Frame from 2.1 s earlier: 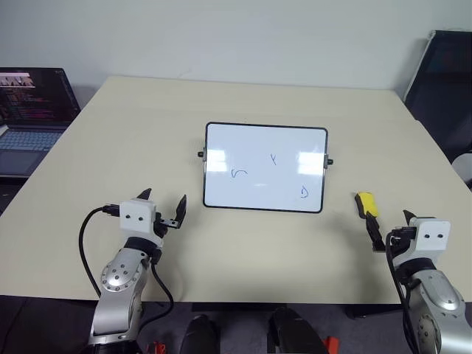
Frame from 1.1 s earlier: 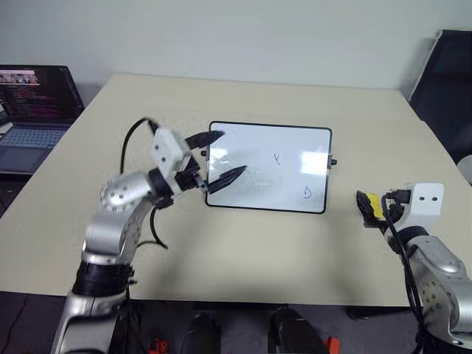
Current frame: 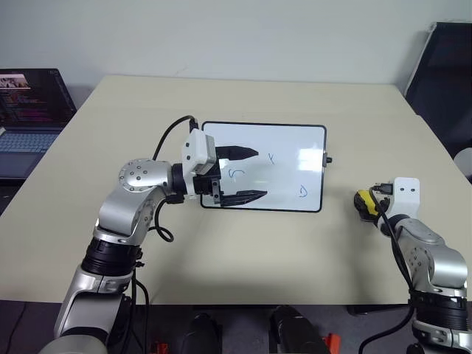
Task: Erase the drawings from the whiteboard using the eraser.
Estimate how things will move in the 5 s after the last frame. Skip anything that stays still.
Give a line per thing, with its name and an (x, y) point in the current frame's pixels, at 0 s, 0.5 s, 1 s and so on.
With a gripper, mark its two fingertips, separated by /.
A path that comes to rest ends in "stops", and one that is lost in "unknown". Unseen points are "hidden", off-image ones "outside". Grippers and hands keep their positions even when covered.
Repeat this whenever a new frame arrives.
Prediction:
yellow and black eraser: (367, 205) hidden hidden (372, 204) (373, 203) (372, 201) (354, 193) (316, 193) (313, 189) (310, 189) (308, 192)
left gripper: (259, 153)/(268, 192) (252, 158)/(262, 195) (246, 164)/(257, 200) (256, 165)/(264, 203) (266, 169)/(271, 209) (260, 172)/(266, 211) (238, 180)/(249, 213) (234, 187)/(246, 219) (239, 192)/(248, 226) (232, 194)/(241, 226) (227, 195)/(237, 226)
right gripper: (355, 198)/(386, 197) (360, 197)/(385, 196) (363, 198)/(385, 196) (357, 190)/(388, 191) (361, 196)/(386, 195) (361, 193)/(379, 192) (339, 188)/(358, 184) (302, 193)/(318, 186) (305, 192)/(318, 184) (304, 194)/(315, 183) (304, 199)/(313, 186)

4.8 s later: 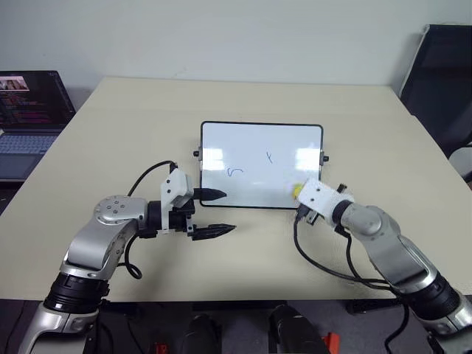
yellow and black eraser: (305, 193) (311, 191) (308, 193) (307, 191) (295, 178) (282, 153) (281, 151) (279, 165) (282, 184) (286, 206) (278, 202)
left gripper: (227, 195)/(237, 226) (224, 192)/(235, 223) (211, 183)/(229, 210) (203, 176)/(225, 200) (205, 169)/(227, 194) (206, 171)/(227, 195) (208, 173)/(227, 199) (209, 176)/(228, 201) (201, 178)/(222, 202) (190, 182)/(214, 204) (187, 181)/(211, 204)
right gripper: (301, 200)/(310, 187) (304, 196)/(315, 184) (293, 193)/(308, 183) (288, 190)/(304, 181) (278, 178)/(294, 168) (270, 155)/(285, 147) (274, 156)/(285, 145) (273, 172)/(282, 159) (272, 189)/(283, 176) (270, 209)/(282, 195) (264, 206)/(274, 191)

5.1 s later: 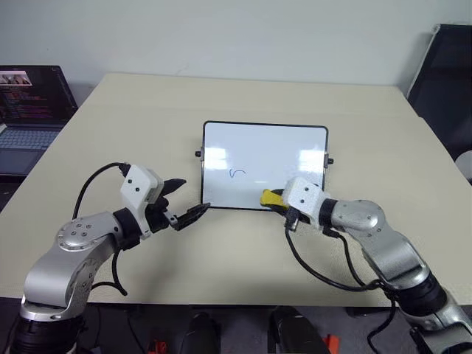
yellow and black eraser: (277, 201) (243, 167) (243, 164) (260, 176) (248, 170) (271, 171) (330, 172) (356, 198) (364, 202) stops
left gripper: (187, 181)/(211, 204) (187, 186)/(208, 210) (181, 192)/(201, 216) (186, 192)/(205, 216) (201, 171)/(221, 198) (216, 170)/(233, 199) (241, 166)/(255, 200) (285, 178)/(289, 217) (305, 188)/(303, 227) (288, 186)/(291, 222) (246, 167)/(262, 195)
right gripper: (263, 205)/(273, 190) (237, 173)/(246, 160) (240, 171)/(246, 158) (257, 182)/(263, 169) (243, 177)/(250, 164) (263, 175)/(273, 164) (314, 168)/(332, 163) (343, 194)/(360, 190) (353, 196)/(374, 194) (351, 192)/(382, 191) (347, 183)/(383, 182)

